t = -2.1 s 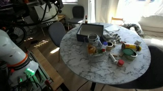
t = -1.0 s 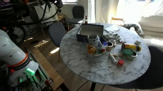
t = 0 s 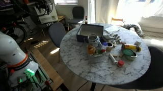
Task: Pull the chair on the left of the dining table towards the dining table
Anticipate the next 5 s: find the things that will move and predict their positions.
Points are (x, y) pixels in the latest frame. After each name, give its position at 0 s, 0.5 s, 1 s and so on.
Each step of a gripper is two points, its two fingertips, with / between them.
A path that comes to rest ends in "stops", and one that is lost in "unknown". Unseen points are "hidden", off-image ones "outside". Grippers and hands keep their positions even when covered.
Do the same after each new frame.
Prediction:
gripper: (48, 14)/(41, 13) (48, 15)/(41, 13) (48, 15)/(41, 13) (49, 18)/(42, 17) (48, 20)/(42, 19) (49, 19)/(43, 19) (50, 21)/(45, 22) (53, 22)/(48, 22) (54, 23)/(50, 23) (55, 24)/(50, 24) (55, 26)/(51, 25)

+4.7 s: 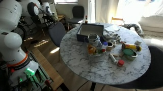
gray upholstered dining chair: (58, 36) (58, 36) (58, 36) (59, 36) (60, 36) (63, 36) (65, 37) (67, 38) (67, 39) stops
gripper: (55, 25)/(50, 24) (54, 27)/(51, 27) (54, 28)/(52, 28) (53, 28)/(52, 28) (54, 28)/(54, 28) (58, 29)/(57, 29) (61, 30)/(60, 29) (63, 31)/(62, 31) (63, 32)/(62, 32) (62, 32)/(61, 31) (65, 23)/(63, 23)

